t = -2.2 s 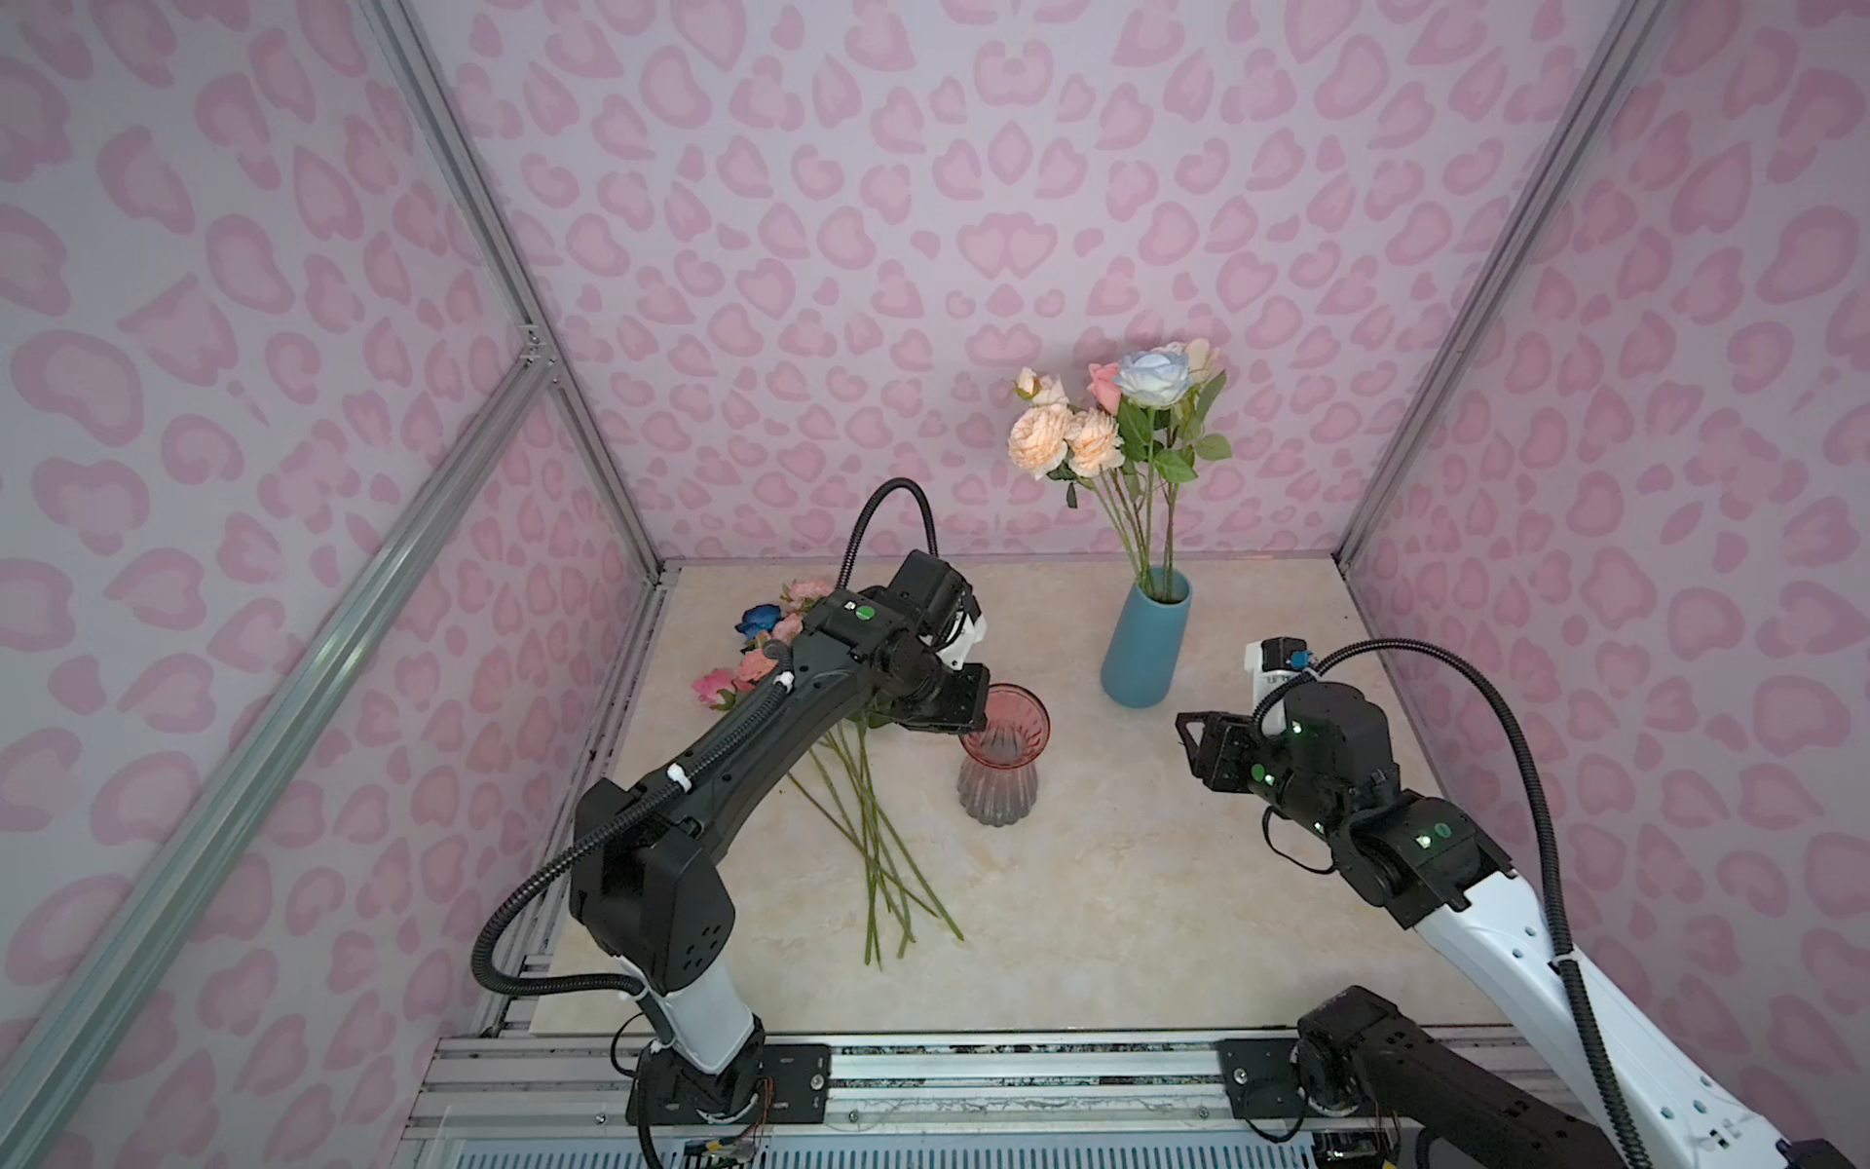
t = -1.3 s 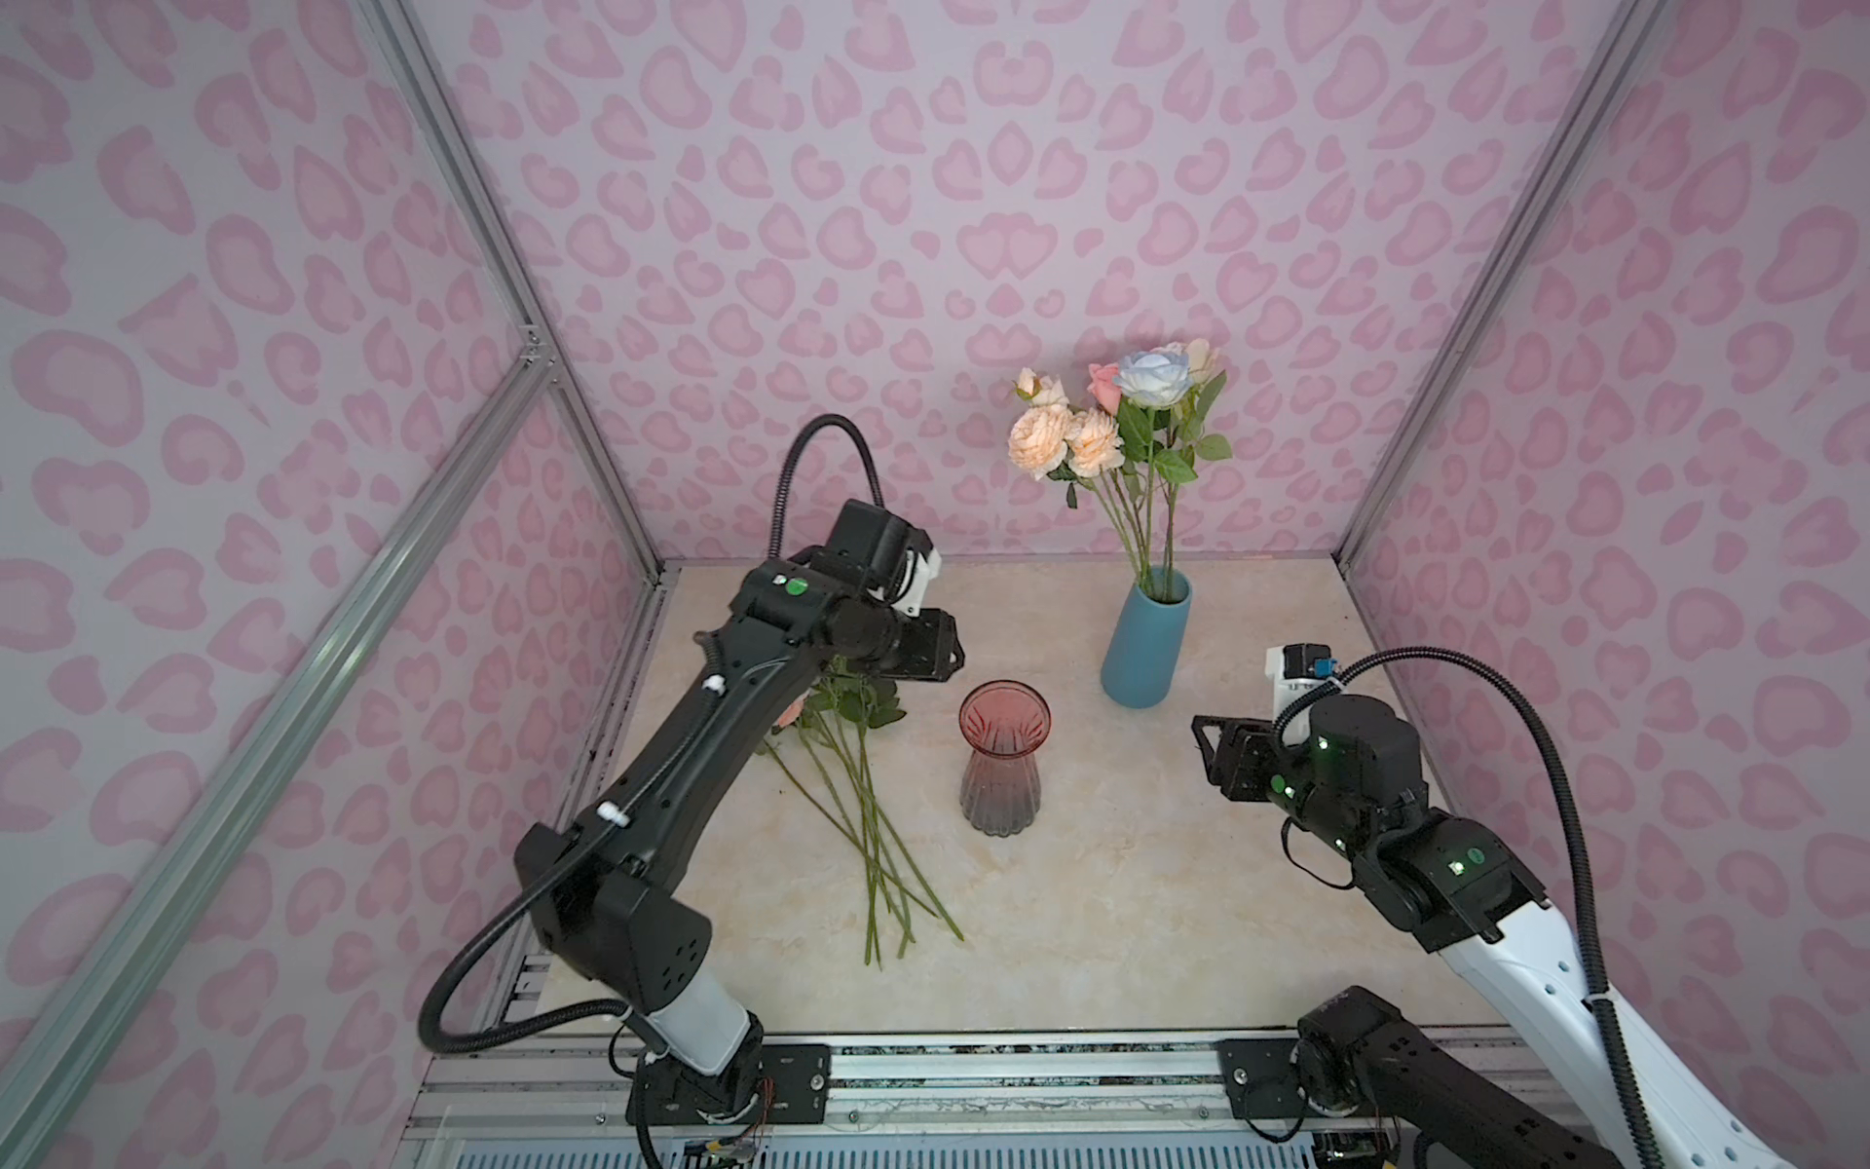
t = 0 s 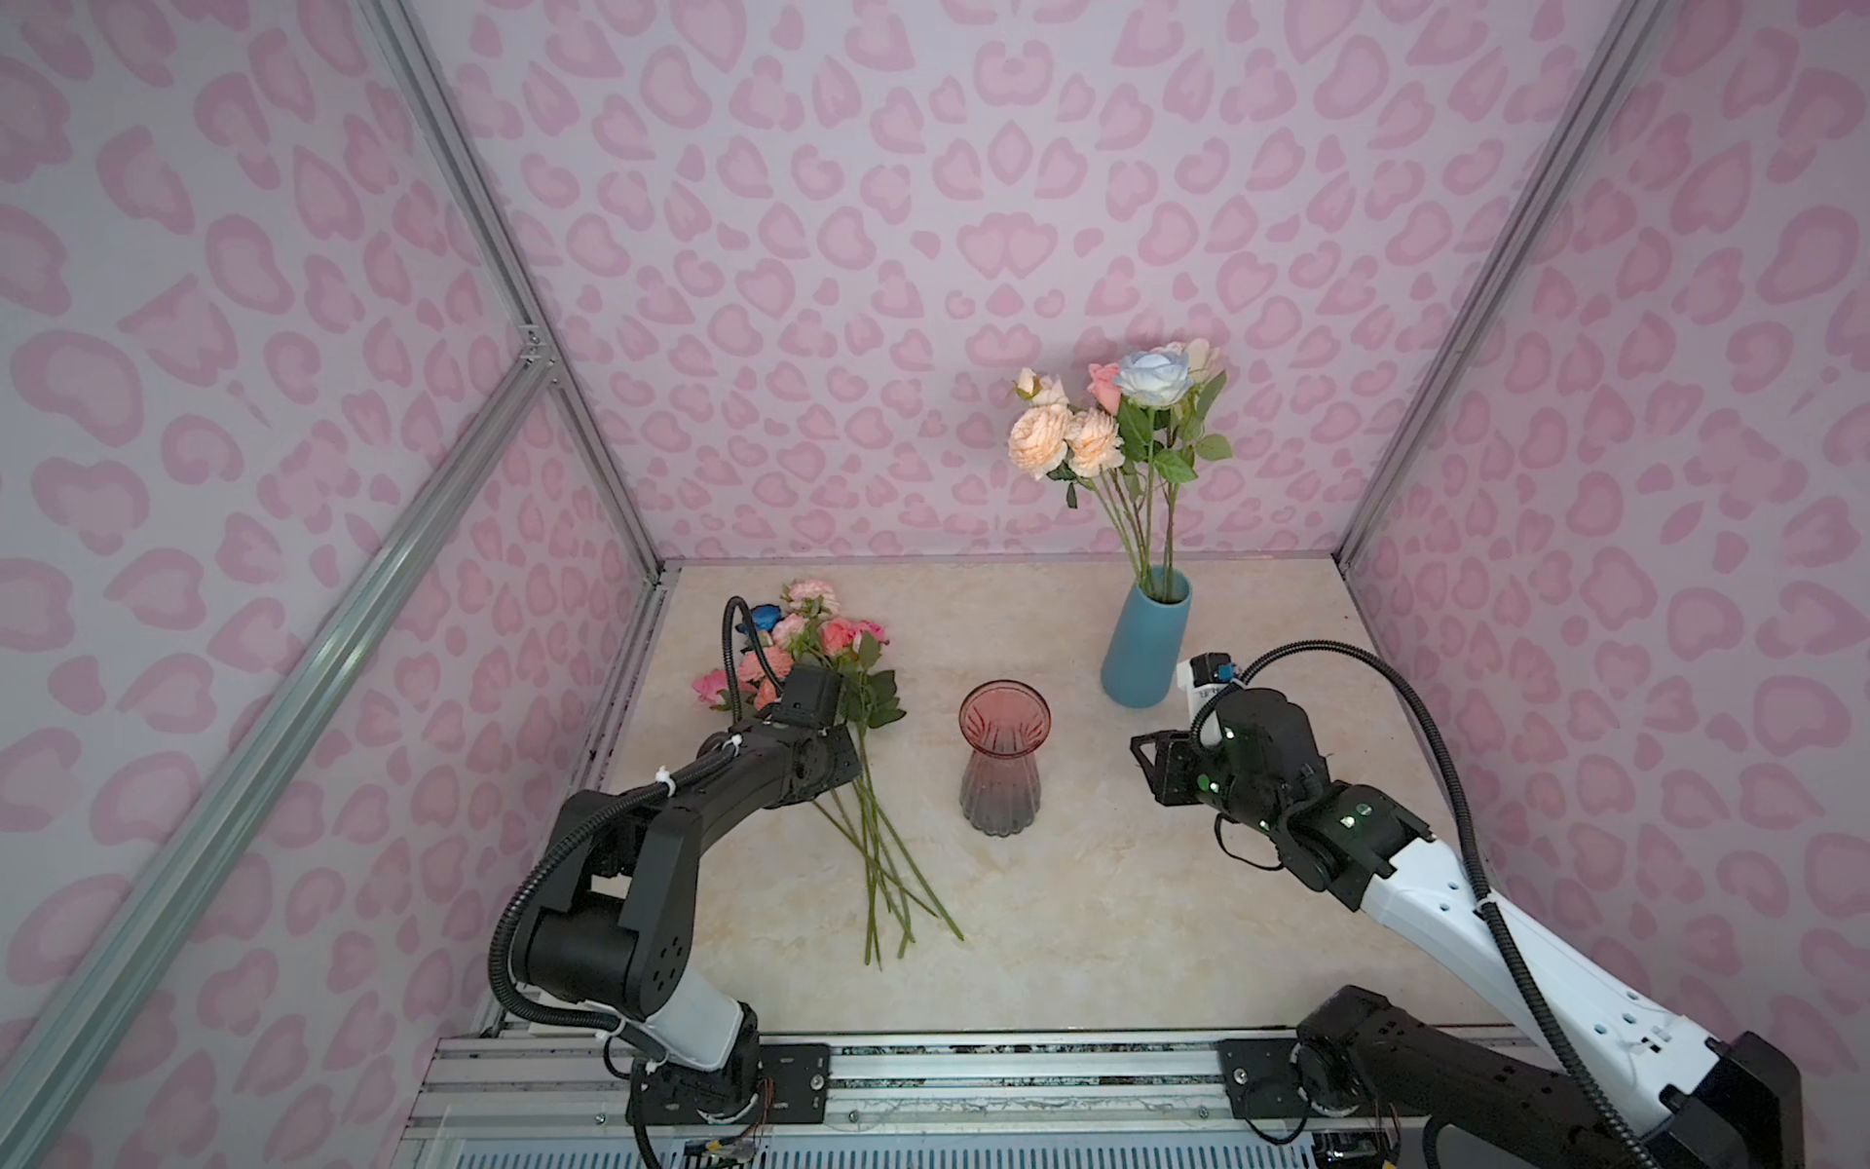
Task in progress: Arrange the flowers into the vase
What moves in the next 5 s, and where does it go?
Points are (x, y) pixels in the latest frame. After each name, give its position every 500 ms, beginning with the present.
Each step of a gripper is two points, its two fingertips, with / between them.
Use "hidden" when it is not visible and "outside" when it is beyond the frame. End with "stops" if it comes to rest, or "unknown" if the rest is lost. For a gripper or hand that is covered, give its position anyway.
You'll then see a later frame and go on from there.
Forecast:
peach-pink multi-bloom flower stem: (812, 707) (821, 704) (806, 551) (834, 380) (940, 464) (1015, 539) (1017, 558) stops
robot's left gripper: (818, 773)/(838, 765) (825, 762)/(827, 761) (784, 660)/(786, 659) (892, 529)/(895, 529) (993, 538)/(995, 539) (1005, 650)/(1017, 654) (973, 653)/(994, 659) (784, 715)/(815, 701) (743, 792)/(761, 776) (760, 794)/(765, 790) (751, 759)/(755, 756)

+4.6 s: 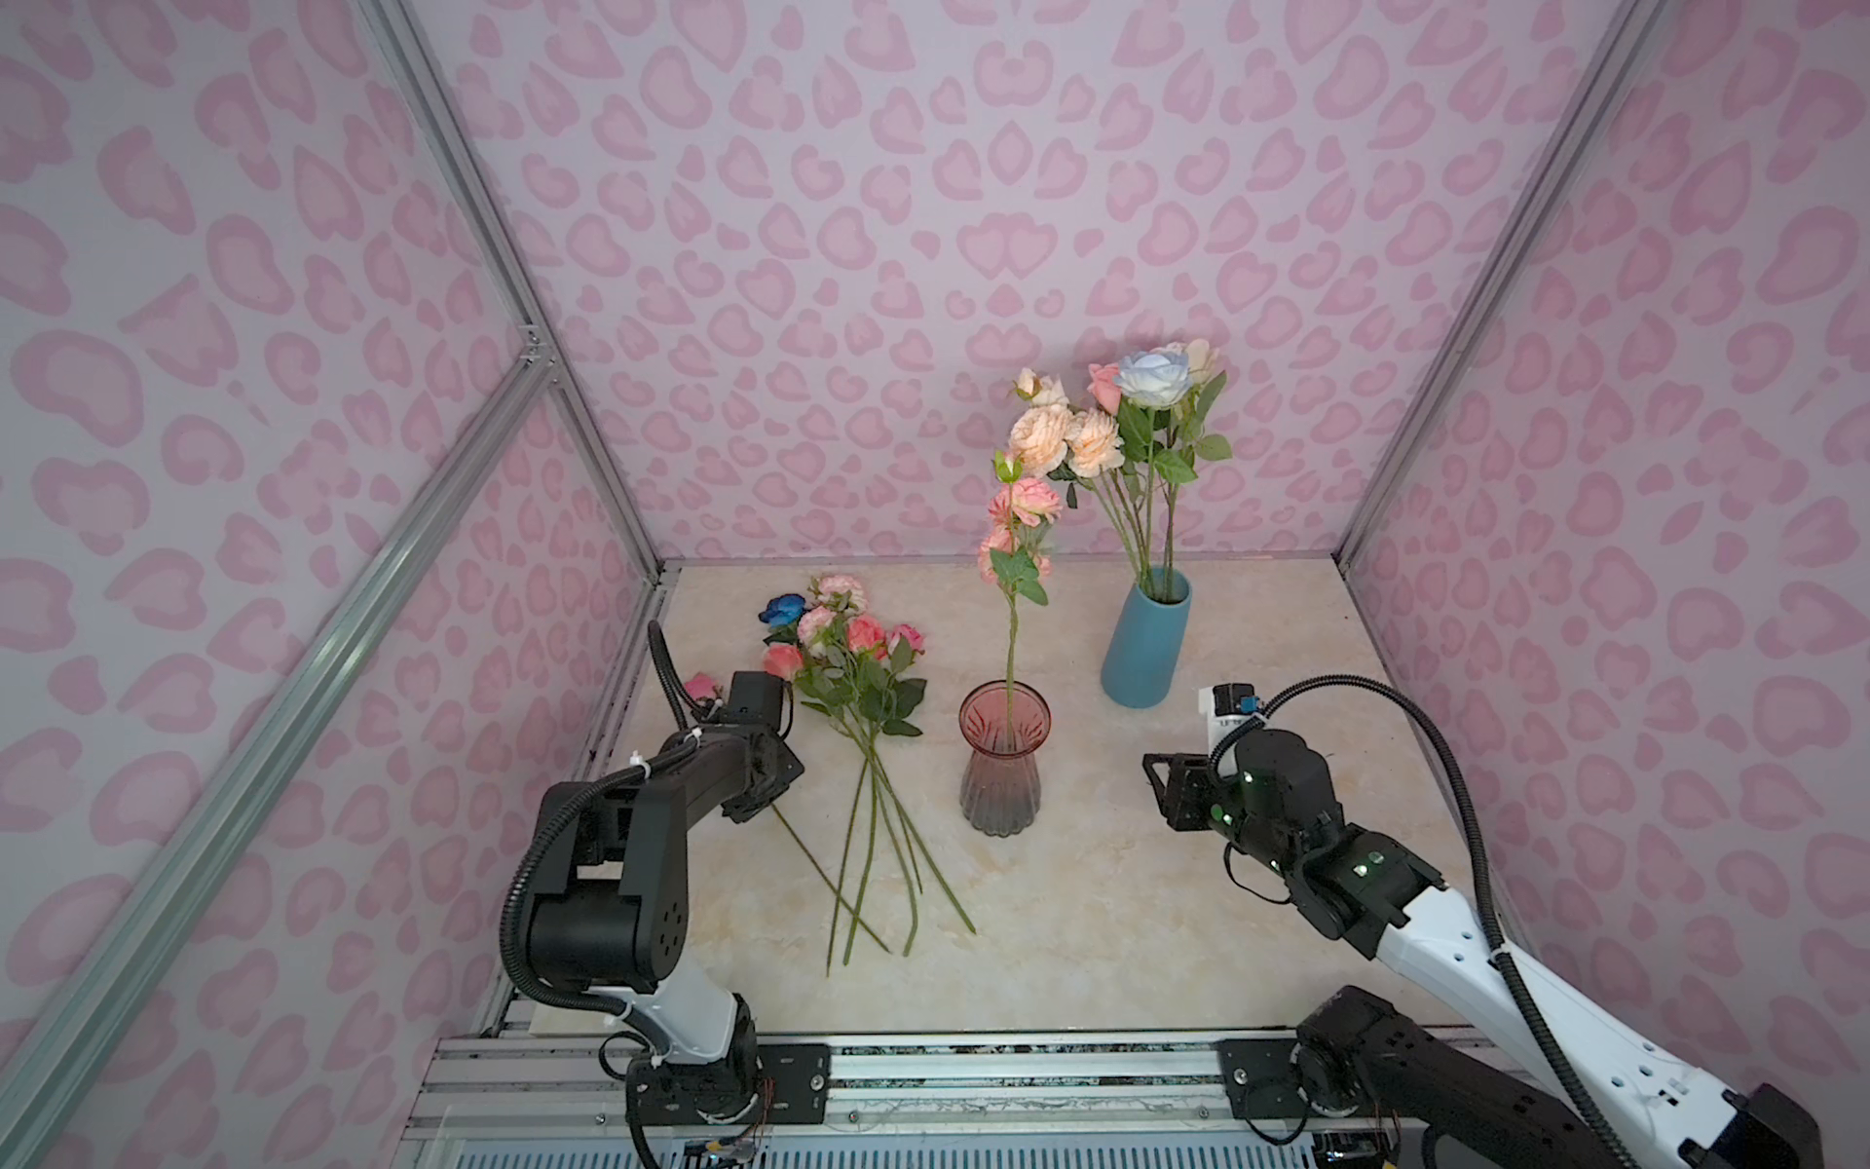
large coral rose: (836, 739) (836, 739) (836, 739) (836, 739) (836, 739) (840, 731) (848, 699) (809, 580) (798, 426) (890, 396) (953, 507)
robot's left gripper: (762, 792)/(766, 789) (746, 749)/(753, 744) (844, 732)/(863, 722) (846, 737)/(858, 730) (848, 735)/(856, 730) (854, 730)/(857, 728) (848, 698)/(850, 697) (816, 628)/(818, 627) (832, 528)/(835, 528) (922, 469)/(924, 470) (986, 592)/(989, 593)

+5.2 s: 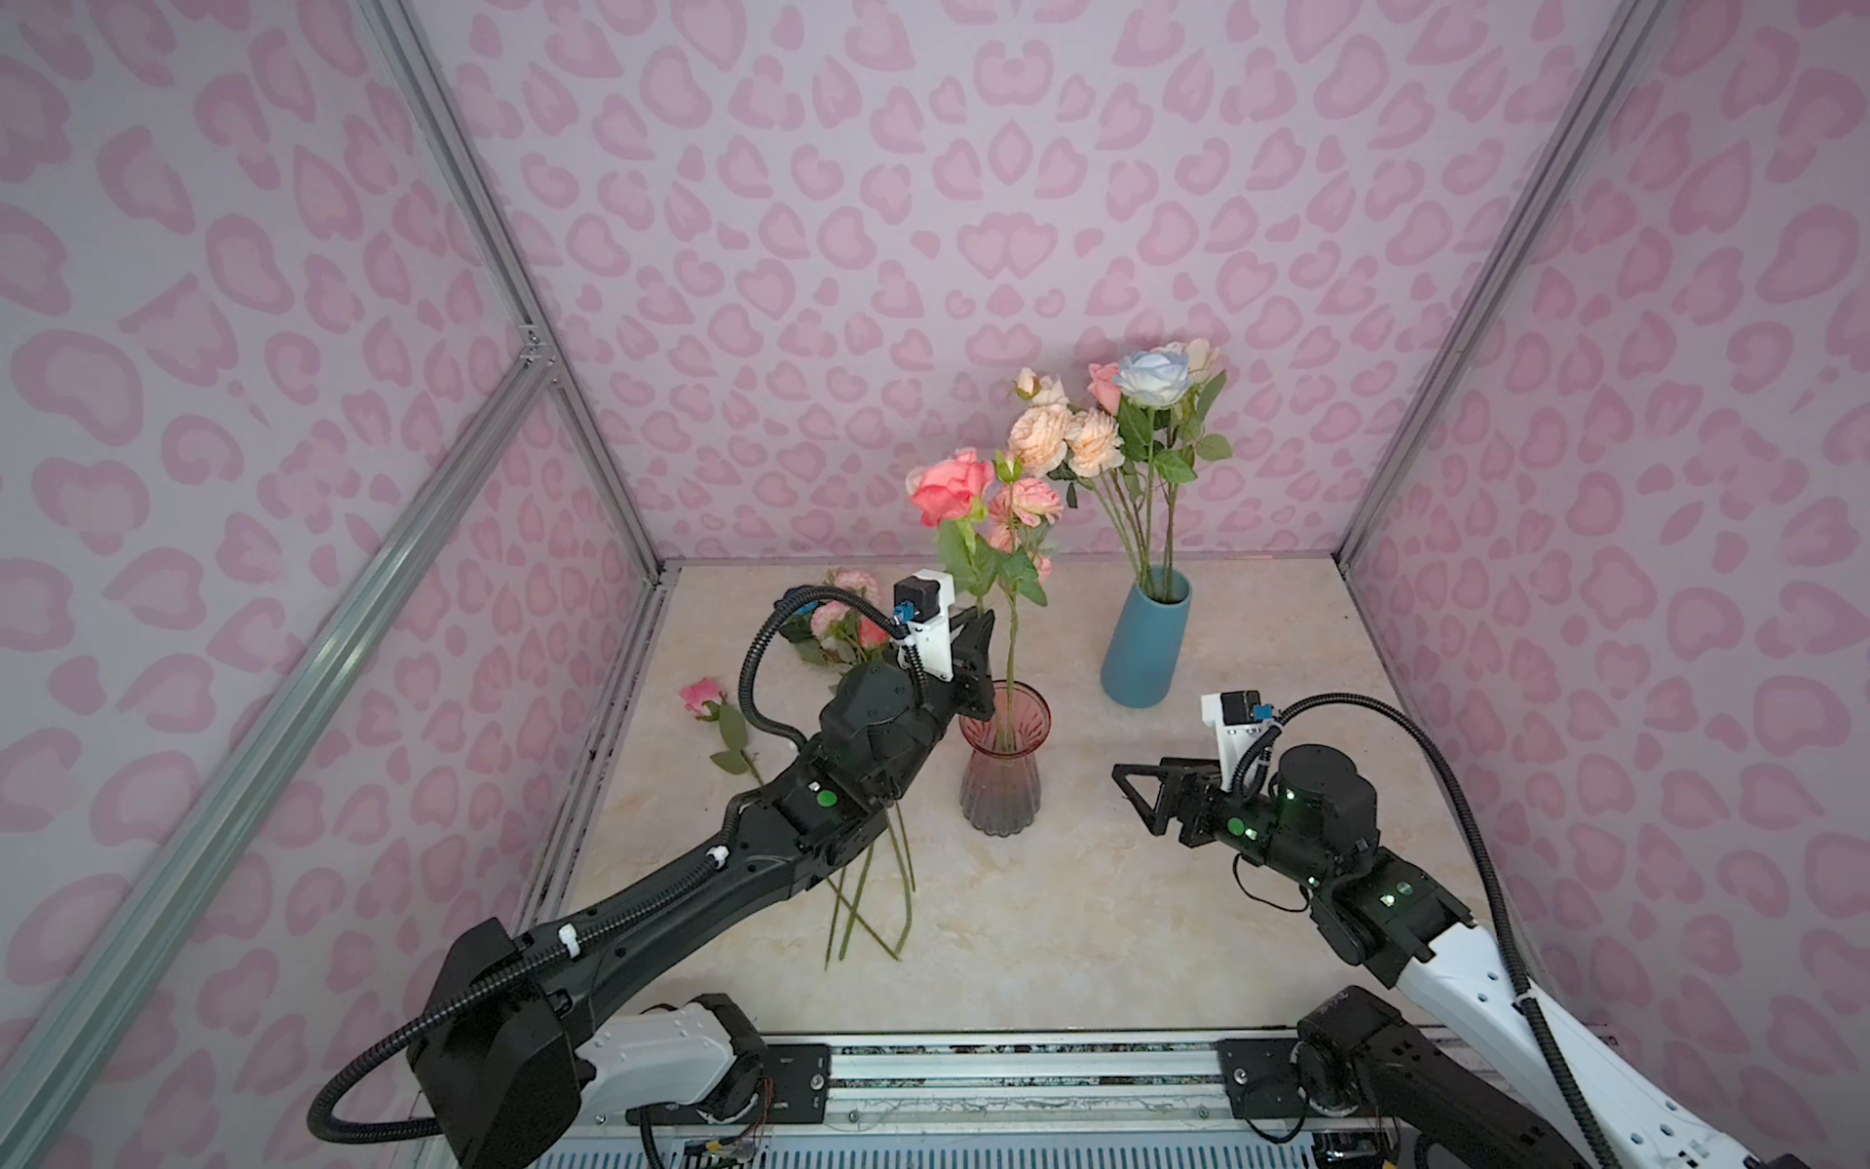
large coral rose: (964, 558) (920, 558) stops
bright pink rose: (748, 766) (748, 766) (748, 766) (748, 766) (749, 766) (747, 760) (724, 689) (718, 583) (790, 427) (928, 393) (1010, 482)
robot's left gripper: (980, 611)/(993, 615) (949, 617)/(983, 624) (799, 665)/(846, 660) (725, 793)/(754, 766) (750, 791)/(768, 775) (758, 776)/(760, 775) (730, 698)/(732, 697) (739, 633)/(741, 633) (834, 518)/(837, 518) (981, 458)/(984, 459) (1028, 558)/(1030, 559)
robot's right gripper: (1115, 770)/(1159, 764) (1112, 771)/(1155, 766) (1119, 753)/(1163, 749) (1113, 758)/(1154, 756) (1116, 768)/(1158, 765) (1119, 767)/(1161, 763) (1122, 759)/(1162, 756) (1122, 742)/(1163, 742) (1124, 732)/(1165, 732) (1133, 726)/(1175, 724) (1136, 739)/(1181, 736)

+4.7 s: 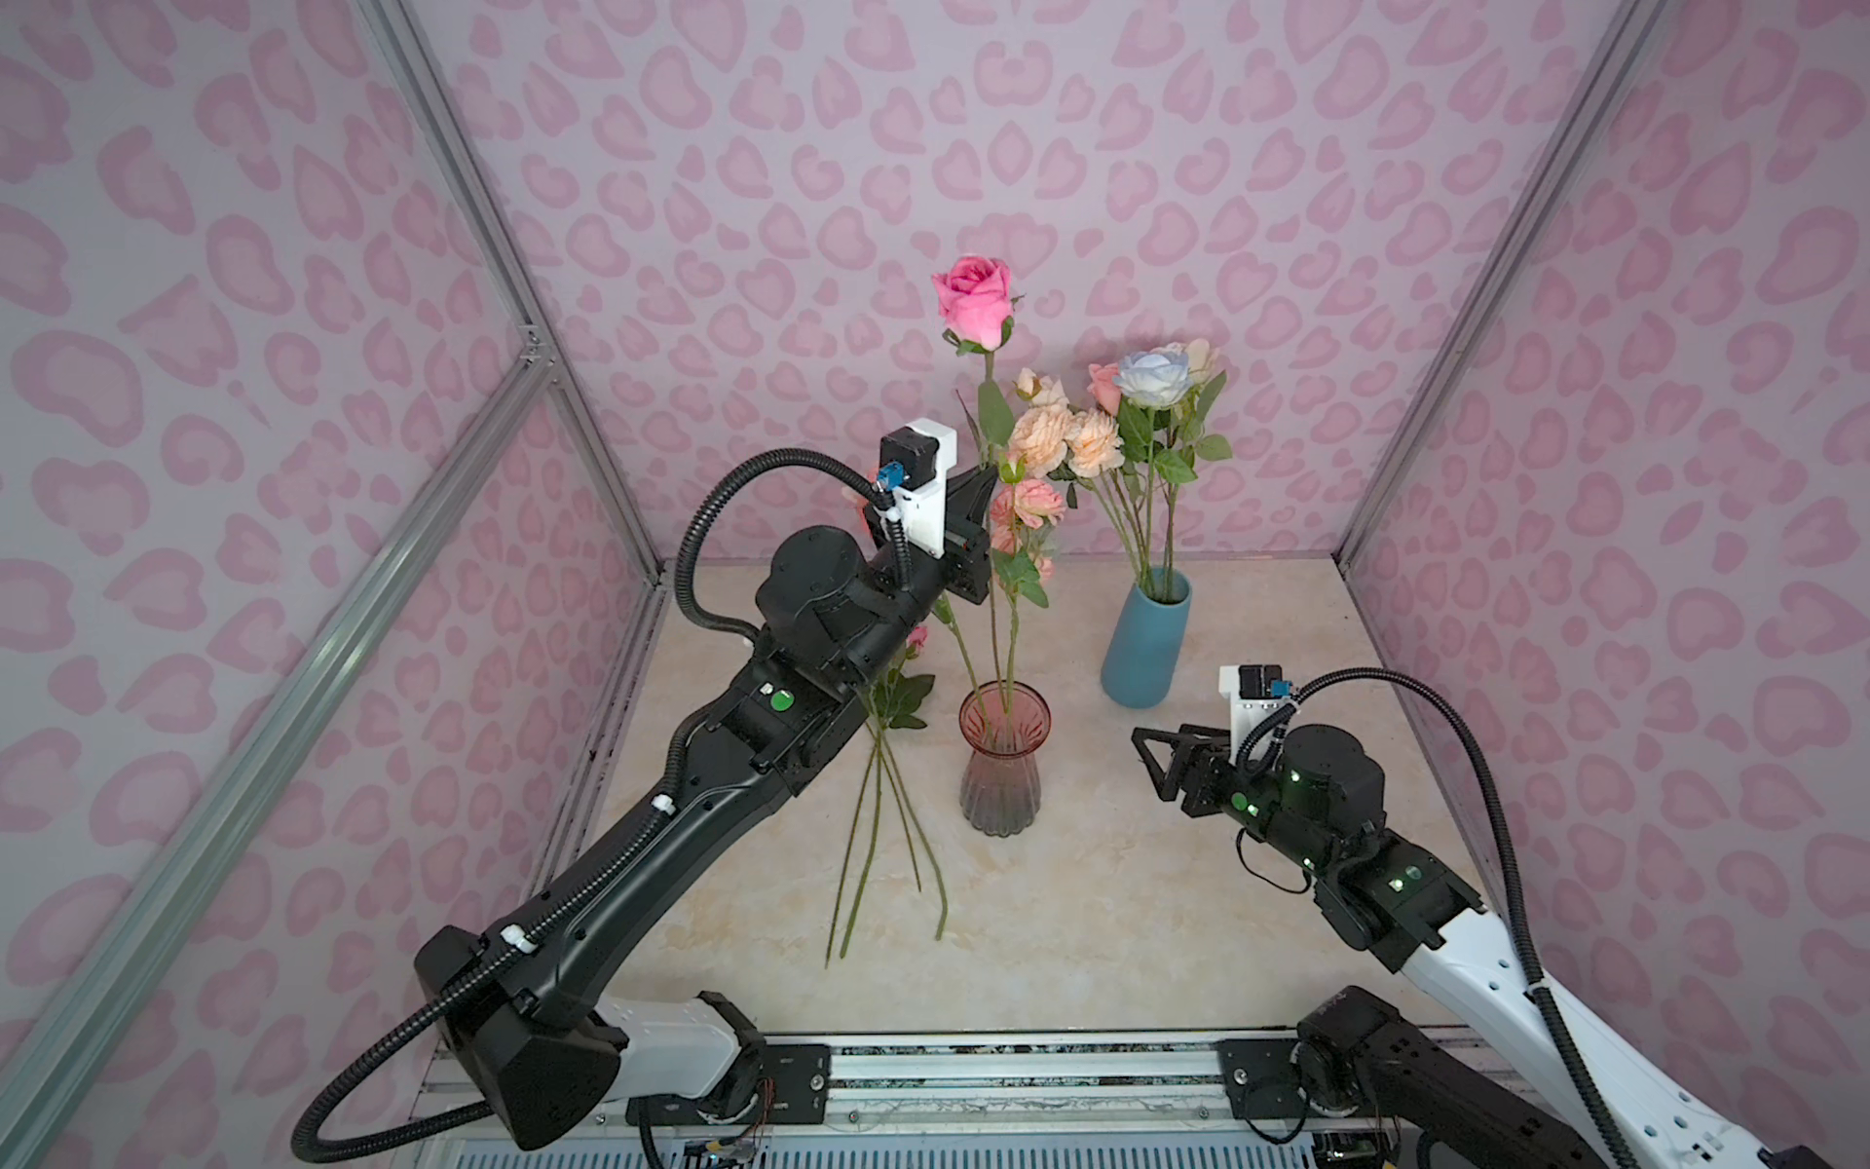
bright pink rose: (985, 395) (1026, 542) (1036, 612) (1068, 607) (1104, 593) stops
pale pink peony stem with bud: (862, 672) (862, 672) (862, 672) (862, 672) (862, 672) (862, 672) (862, 672) (871, 672) (879, 656) (802, 568) (730, 460)
robot's left gripper: (995, 471)/(998, 472) (1026, 591)/(1033, 594) (999, 603)/(1041, 628) (985, 623)/(1036, 651) (945, 654)/(994, 677) (808, 738)/(844, 727) (878, 732)/(892, 728) (883, 740)/(890, 738) (882, 723)/(885, 723) (828, 713)/(831, 712) (786, 678)/(789, 678)
robot's right gripper: (1135, 733)/(1178, 730) (1136, 742)/(1180, 739) (1136, 741)/(1179, 741) (1127, 739)/(1171, 738) (1124, 739)/(1169, 737) (1127, 760)/(1171, 759) (1122, 768)/(1167, 767) (1120, 768)/(1164, 767) (1120, 766)/(1164, 764) (1120, 754)/(1161, 754) (1098, 768)/(1138, 769)

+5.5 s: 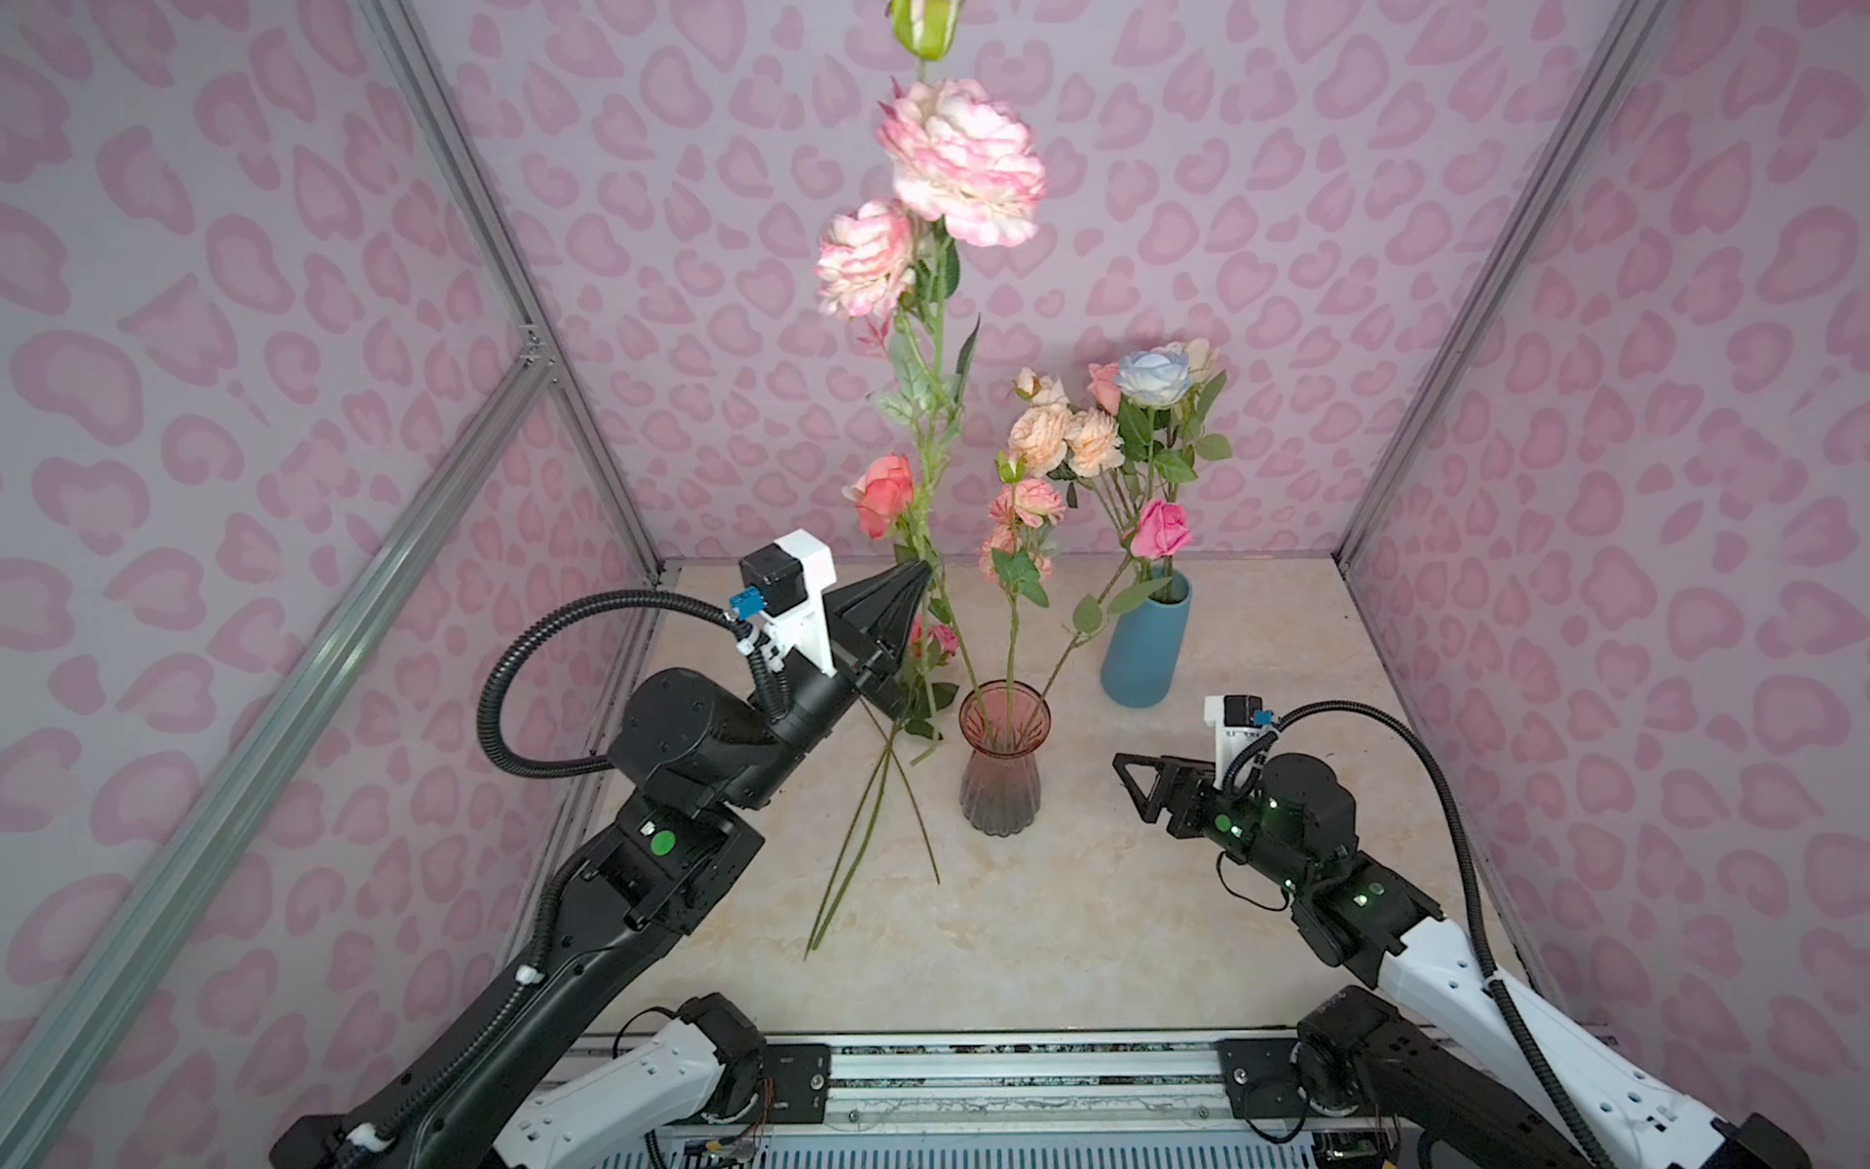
pale pink peony stem with bud: (926, 281) (1026, 251) (1009, 340) (1016, 429) (1116, 516) (1088, 495) (1104, 497) stops
blue rose: (836, 678) (836, 678) (836, 678) (836, 678) (836, 678) (836, 678) (836, 678) (836, 678) (836, 679) (824, 665) (775, 605)
robot's left gripper: (924, 562)/(928, 564) (1010, 501)/(1013, 503) (1007, 580)/(1010, 581) (1006, 618)/(1009, 619) (998, 653)/(1010, 658) (944, 658)/(959, 662) (781, 742)/(828, 719) (842, 713)/(870, 692) (862, 704)/(870, 698) (856, 702)/(858, 701) (829, 690)/(831, 689)

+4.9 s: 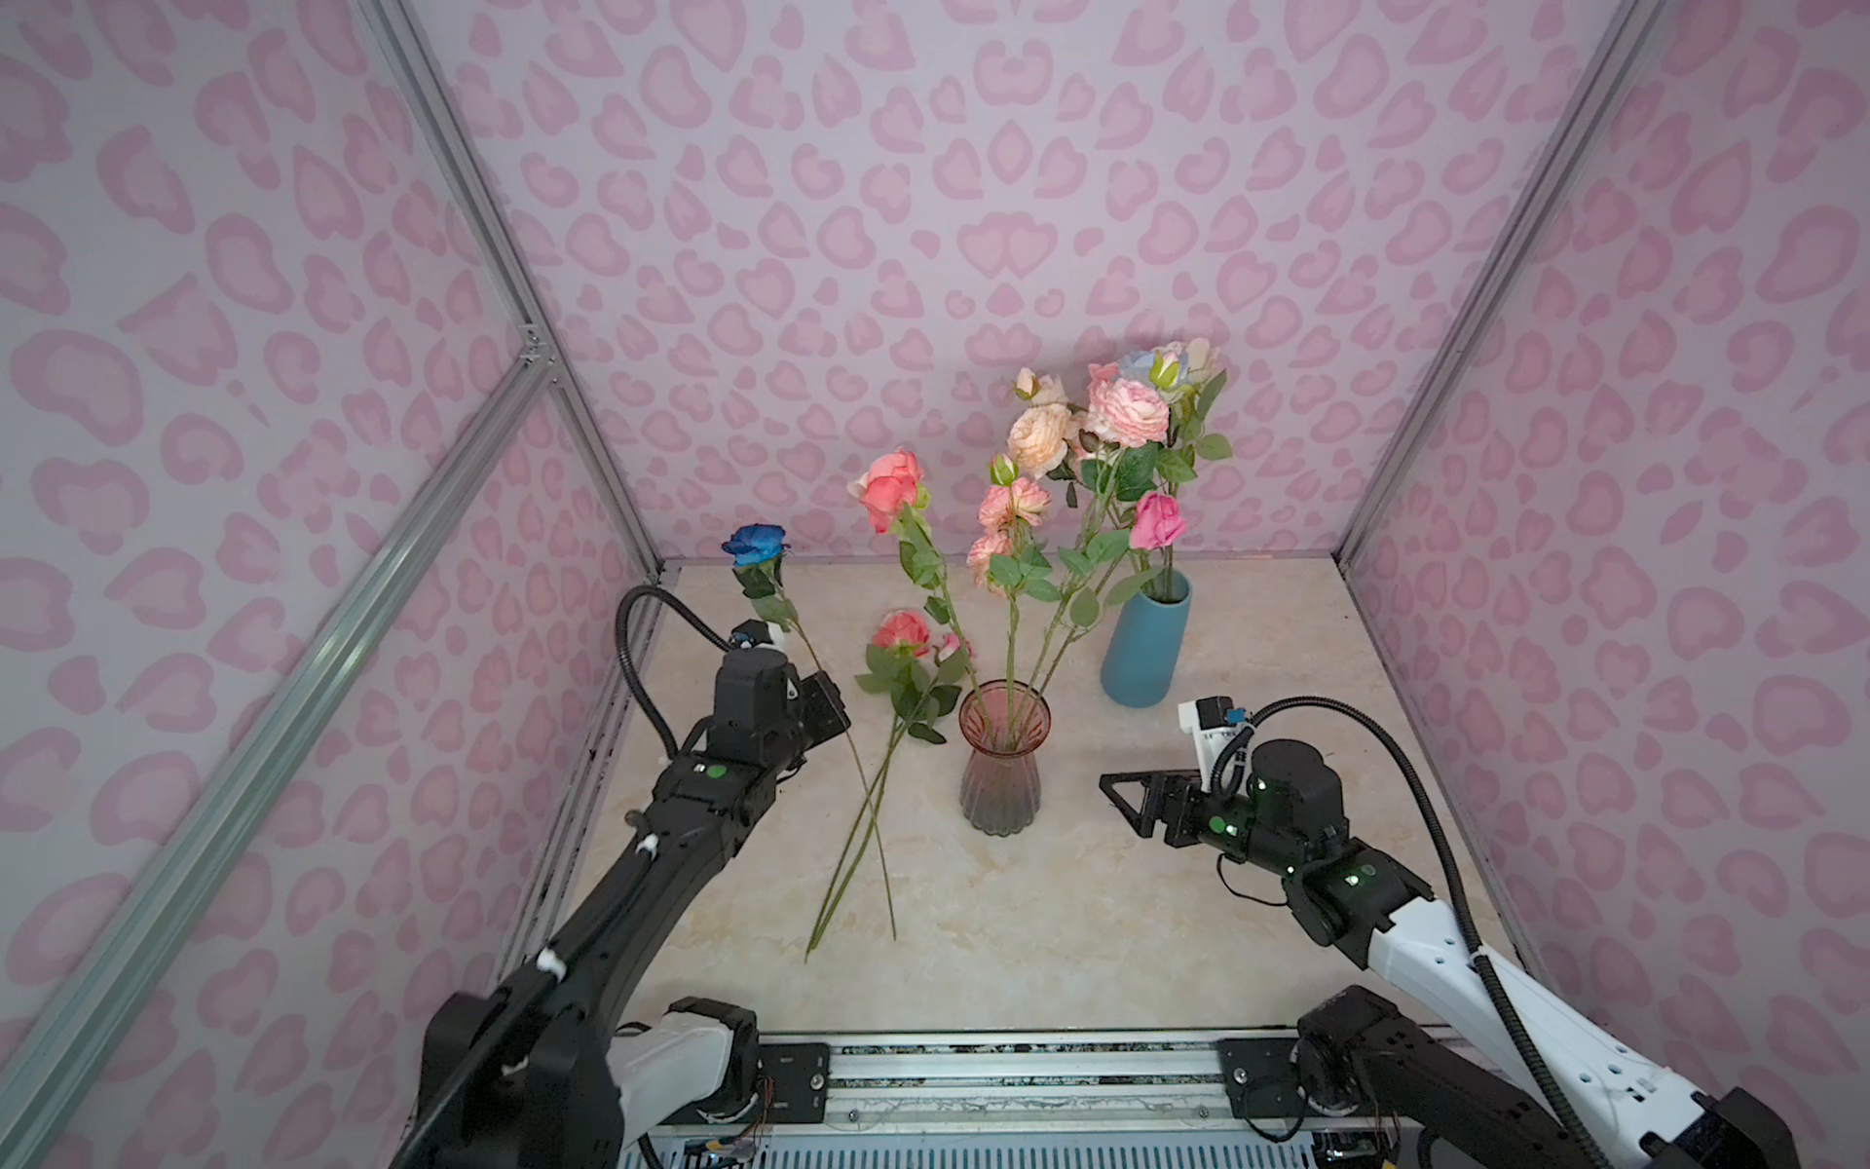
blue rose: (789, 625) (759, 499) (827, 379) (933, 377) (993, 444) (1056, 532) stops
robot's left gripper: (834, 691)/(836, 690) (836, 661)/(838, 662) (944, 524)/(947, 525) (1007, 529)/(1009, 529) (1016, 589)/(1020, 591) (980, 635)/(1005, 646) (864, 718)/(909, 721) (849, 762)/(880, 758) (874, 771)/(896, 771) (874, 774)/(886, 773) (880, 762)/(882, 762)

